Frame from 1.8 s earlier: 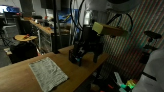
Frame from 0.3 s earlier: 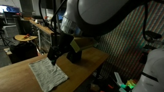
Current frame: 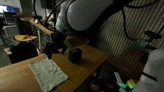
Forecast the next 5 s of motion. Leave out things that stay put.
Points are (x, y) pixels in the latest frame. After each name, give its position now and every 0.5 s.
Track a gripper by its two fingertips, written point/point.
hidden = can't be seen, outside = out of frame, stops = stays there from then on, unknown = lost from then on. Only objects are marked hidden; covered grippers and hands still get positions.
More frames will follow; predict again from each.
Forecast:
white cloth towel: (48, 73) (48, 73) (48, 73) (48, 73) (48, 73) (48, 74) (48, 74) (48, 75) (48, 76) (47, 78) (48, 79)
gripper: (62, 53)/(50, 58) (55, 49)/(44, 53) (48, 54)/(37, 58) (47, 59)/(38, 64) (49, 66)/(41, 71) (49, 69)/(42, 74) (48, 70)/(42, 75) (46, 72)/(45, 73) (45, 74)/(45, 74) (44, 74)/(44, 74) (46, 70)/(46, 70)

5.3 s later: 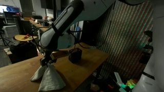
white cloth towel: (49, 78) (55, 64) (67, 56) (72, 52) (74, 50) (73, 52) (72, 55) (72, 55) (72, 55) (72, 54) (73, 53)
gripper: (47, 67)/(47, 68) (54, 54)/(54, 54) (66, 47)/(66, 47) (75, 43)/(74, 43) (77, 42)/(76, 42) (74, 45)/(74, 45) (75, 50)/(75, 50) (75, 52)/(75, 52) (75, 52)/(74, 52) (73, 49)/(73, 49) (74, 47)/(74, 47)

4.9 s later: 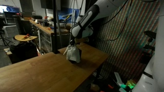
white cloth towel: (73, 53) (72, 55) (71, 56) (71, 56) (73, 56) (74, 56) (73, 57) (73, 57) (75, 56) (76, 56) (76, 56)
black perforated holder: (75, 56) (75, 56) (74, 56) (74, 56) (75, 56) (76, 56) (75, 56) (75, 56) (76, 56) (77, 57) (78, 57)
gripper: (74, 47)/(74, 47) (73, 50)/(73, 50) (72, 54)/(72, 54) (71, 55)/(71, 55) (74, 54)/(74, 54) (75, 54)/(75, 54) (72, 56)/(72, 56) (72, 56)/(72, 57) (75, 55)/(74, 55) (78, 54)/(75, 55) (82, 52)/(76, 53)

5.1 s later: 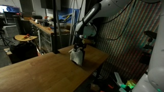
gripper: (82, 51)/(76, 52) (83, 50)/(77, 51) (80, 50)/(78, 50) (79, 49)/(78, 49) (78, 51)/(78, 51) (74, 53)/(74, 53) (73, 55)/(73, 55) (75, 54)/(74, 54) (76, 48)/(76, 48) (75, 48)/(75, 49) (76, 51)/(76, 51)

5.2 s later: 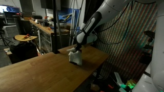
gripper: (77, 51)/(77, 51) (78, 52)/(78, 52) (78, 53)/(77, 53) (76, 58)/(76, 58) (76, 59)/(76, 59) (77, 57)/(77, 57) (80, 53)/(80, 53) (82, 51)/(82, 51) (80, 48)/(80, 48) (80, 47)/(77, 47) (81, 46)/(75, 46)

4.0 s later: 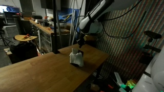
gripper: (80, 48)/(80, 48) (80, 47)/(77, 47) (81, 46)/(75, 46) (78, 45)/(71, 46) (78, 50)/(71, 50) (80, 48)/(72, 49) (83, 47)/(76, 47) (81, 47)/(73, 47) (80, 48)/(72, 48) (80, 48)/(72, 49) (79, 49)/(73, 50)

